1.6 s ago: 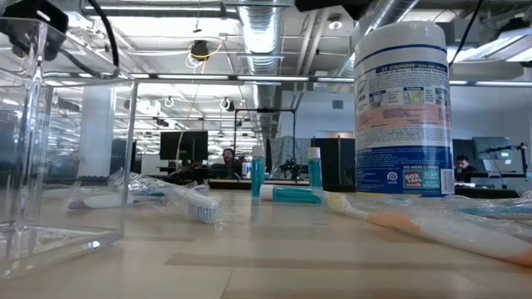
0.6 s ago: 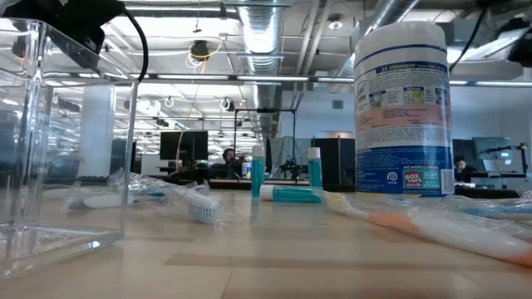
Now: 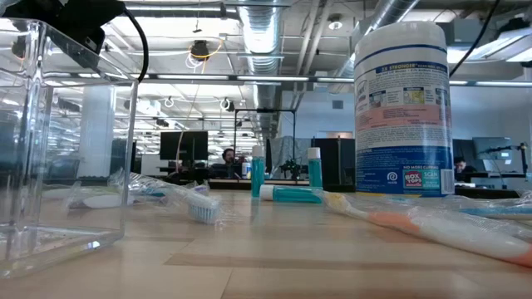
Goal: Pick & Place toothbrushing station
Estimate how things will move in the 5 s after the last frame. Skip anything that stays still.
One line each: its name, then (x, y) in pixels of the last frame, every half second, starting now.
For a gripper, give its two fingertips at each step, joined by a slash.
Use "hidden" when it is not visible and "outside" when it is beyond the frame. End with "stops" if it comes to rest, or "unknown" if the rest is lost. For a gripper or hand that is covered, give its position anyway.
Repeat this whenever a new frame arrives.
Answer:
green wrapped toothbrush: hidden hidden hidden hidden hidden (519, 167) (499, 108) (461, 32) (372, 11) (403, 43) (474, 199)
orange wrapped toothbrush: (439, 228) (439, 228) (439, 228) (439, 228) (439, 228) (439, 228) (439, 228) (439, 228) (439, 228) (439, 228) (369, 243)
robot's left gripper: (122, 5)/outside (130, 10)/outside (130, 10)/outside (130, 10)/outside (130, 10)/outside (130, 10)/outside outside outside outside outside outside

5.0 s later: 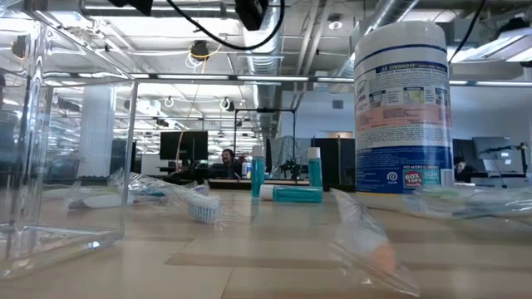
green wrapped toothbrush: (474, 199) (474, 199) (474, 199) (474, 199) (474, 199) (471, 196) (465, 190) (458, 184) (464, 159) (452, 69) (459, 26)
robot's right gripper: outside outside outside outside outside outside outside outside outside outside (486, 21)/(486, 21)

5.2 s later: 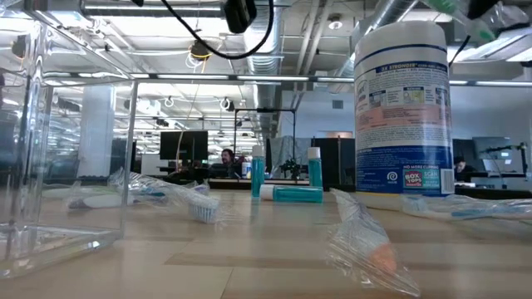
green wrapped toothbrush: (464, 16) (435, 7) (419, 7) hidden hidden hidden hidden (387, 8) (382, 9) (307, 12) (194, 9)
robot's right gripper: (471, 14)/(471, 14) outside outside outside outside outside outside outside outside outside outside

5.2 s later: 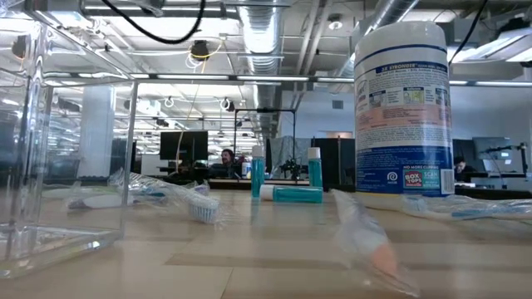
green wrapped toothbrush: (150, 6) (89, 11) (29, 16) hidden hidden hidden hidden hidden hidden hidden hidden

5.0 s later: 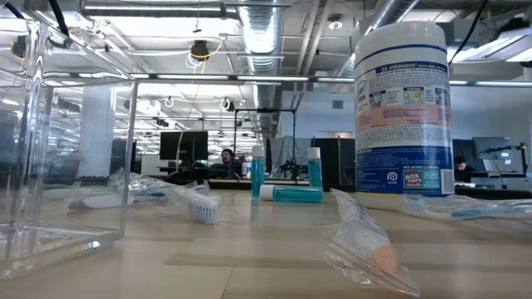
blue wrapped toothbrush: (472, 209) (472, 209) (472, 209) (472, 209) (472, 209) (472, 209) (470, 208) (467, 205) (440, 184) (398, 151) (354, 141)
orange wrapped toothbrush: hidden hidden hidden hidden hidden hidden hidden (521, 212) (504, 179) (475, 125) (450, 70)
green wrapped toothbrush: hidden hidden hidden hidden hidden hidden hidden (502, 218) (500, 221) (498, 225) (495, 229)
robot's right gripper: outside outside (526, 33)/(496, 43) outside outside outside outside outside outside outside (510, 87)/(510, 87)

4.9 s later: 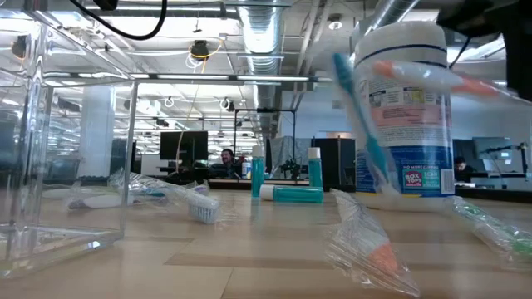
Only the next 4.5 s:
orange wrapped toothbrush: (369, 243) (397, 248) stops
blue wrapped toothbrush: (365, 125) (312, 208) stops
orange wrapped toothbrush: (452, 82) (439, 22) hidden hidden hidden hidden hidden hidden hidden hidden
robot's right gripper: (520, 99)/(520, 99) (471, 42)/(471, 42) (410, 3)/(410, 3) outside outside outside outside outside outside outside

